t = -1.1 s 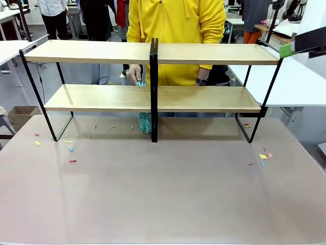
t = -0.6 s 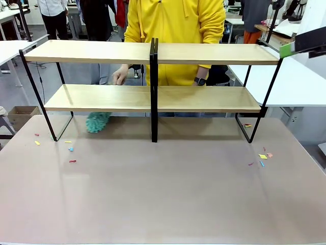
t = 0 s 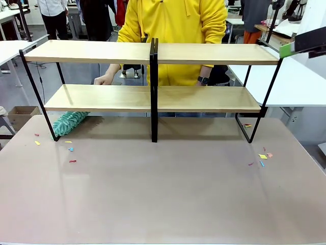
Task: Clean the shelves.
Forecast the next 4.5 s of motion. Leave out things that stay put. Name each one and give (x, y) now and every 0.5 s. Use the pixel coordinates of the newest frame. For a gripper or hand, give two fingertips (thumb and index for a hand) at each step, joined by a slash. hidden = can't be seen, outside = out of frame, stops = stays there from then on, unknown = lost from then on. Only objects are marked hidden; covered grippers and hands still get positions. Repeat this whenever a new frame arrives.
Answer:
teal microfiber duster: (79, 112) (116, 100) (139, 101) hidden hidden hidden hidden hidden hidden hidden
teal microfiber duster: hidden hidden hidden (36, 195) (42, 181) (57, 173) (70, 172) (76, 180) stops
hand on the left: (103, 86)/(95, 87) (122, 84)/(116, 86) (137, 96)/(134, 100) (140, 109)/(138, 115) (140, 109)/(138, 115) (145, 108)/(143, 115) outside outside outside outside
hand on the right: (192, 94)/(191, 101) (191, 95)/(190, 102) (194, 102)/(195, 109) (198, 110)/(200, 116) (199, 110)/(200, 116) (202, 108)/(200, 115) (206, 109)/(203, 116) (211, 109)/(208, 116) stops
robot's left gripper: outside outside outside outside outside (3, 166)/(5, 167) (9, 155)/(15, 157) (26, 126)/(21, 129) (31, 94)/(34, 115) (31, 87)/(39, 111)
robot's right gripper: (308, 55)/(281, 53) (307, 58)/(280, 55) (248, 124)/(232, 115) (280, 151)/(284, 123) (294, 175)/(295, 146) (294, 171)/(296, 141) (295, 171)/(296, 141) (295, 171)/(296, 141) (293, 157)/(297, 125) (292, 150)/(297, 116)

